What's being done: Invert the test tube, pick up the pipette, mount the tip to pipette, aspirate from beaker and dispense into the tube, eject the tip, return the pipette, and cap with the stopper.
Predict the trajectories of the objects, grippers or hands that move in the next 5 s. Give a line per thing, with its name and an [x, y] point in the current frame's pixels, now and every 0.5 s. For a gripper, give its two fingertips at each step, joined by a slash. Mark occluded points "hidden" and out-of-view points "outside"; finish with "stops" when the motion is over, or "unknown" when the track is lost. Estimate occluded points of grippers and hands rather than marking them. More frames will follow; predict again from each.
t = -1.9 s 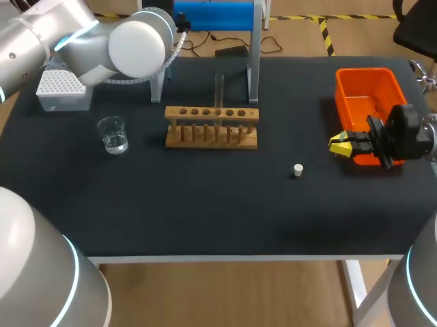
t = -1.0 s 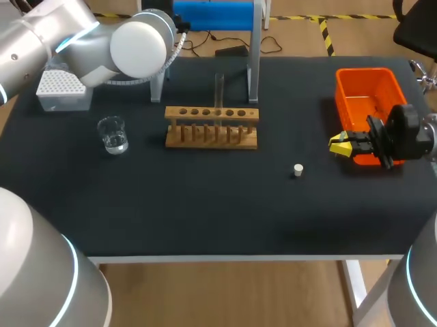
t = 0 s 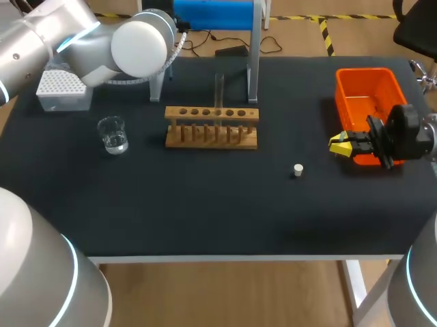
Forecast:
white pipette with blue shaft: [166, 35] [166, 24] [167, 17] [166, 12] [163, 9] [160, 7] [174, 11] [194, 20] [200, 27] stops
robot's left gripper: [162, 17]/[171, 18] [160, 1]/[169, 1] outside outside outside outside outside outside [205, 0]/[213, 8] stops

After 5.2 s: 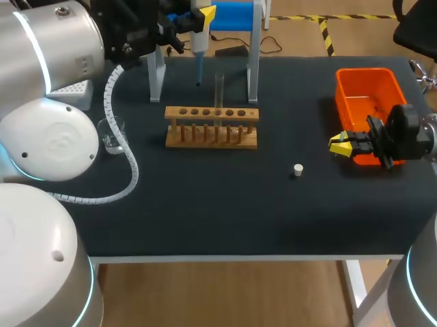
white pipette with blue shaft: [199, 27] [198, 26] [193, 27] [187, 26] [184, 18] [191, 19] [198, 26] [200, 32] [203, 39] [206, 45] [208, 45]
robot's left gripper: outside/[213, 7] outside/[214, 7] [195, 2]/[204, 10] [192, 6]/[200, 14] outside outside [209, 5]/[211, 14] [211, 3]/[210, 12] [212, 14]/[214, 23] [217, 27]/[219, 36] [219, 22]/[219, 30]

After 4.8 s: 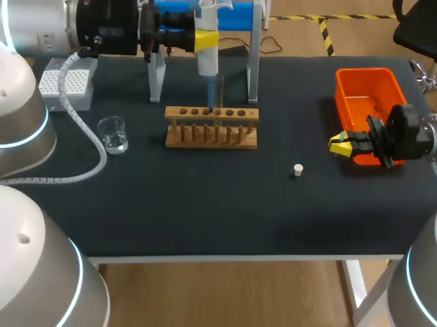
translucent blue pipette tip: [339, 143] [339, 143] [339, 143] [339, 143] [328, 142] [304, 140] [282, 140] [274, 140] [274, 140] [257, 138] [232, 133]
robot's right gripper: [328, 146]/[327, 144] [328, 146]/[327, 144] [328, 146]/[327, 144] [328, 146]/[327, 144] [320, 147]/[319, 144] [292, 144]/[292, 142] [270, 143]/[270, 141] [262, 143]/[262, 141] [262, 143]/[262, 141] [244, 141]/[244, 139] [219, 136]/[219, 134]

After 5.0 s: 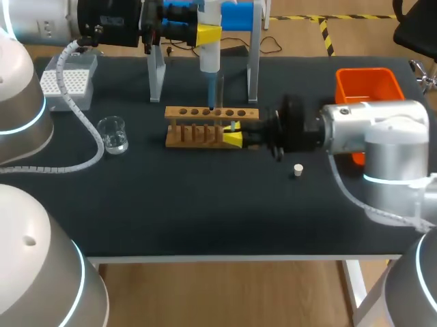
translucent blue pipette tip: [232, 133] [218, 129] [210, 125] [210, 123] [212, 121] [211, 119] [209, 119] [210, 119] [210, 121] [210, 119] [212, 123]
robot's right gripper: [219, 136]/[219, 134] [202, 131]/[202, 129] [196, 127]/[196, 125] [198, 126]/[198, 124] [199, 123]/[199, 121] [198, 122]/[197, 120] [196, 122]/[196, 120] [197, 122]/[197, 120] [197, 124]/[197, 122] [197, 121]/[197, 119] [199, 126]/[199, 124]

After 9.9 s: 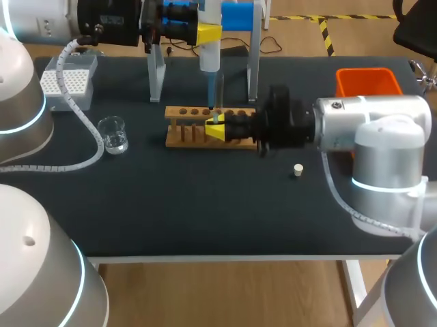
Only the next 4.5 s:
white pipette with blue shaft: [210, 42] [210, 42] [210, 40] [210, 38] [210, 35] [210, 33] [210, 42] stops
translucent blue pipette tip: [215, 125] [212, 121] [210, 119] [211, 117] [211, 114] [212, 111] [210, 120] stops
robot's right gripper: [203, 128]/[203, 126] [199, 123]/[199, 121] [198, 122]/[198, 120] [199, 119]/[199, 117] [199, 118]/[199, 116] [198, 111]/[198, 109] [197, 116]/[199, 98] [209, 141]/[211, 110] [224, 147]/[226, 117] [225, 148]/[226, 117]

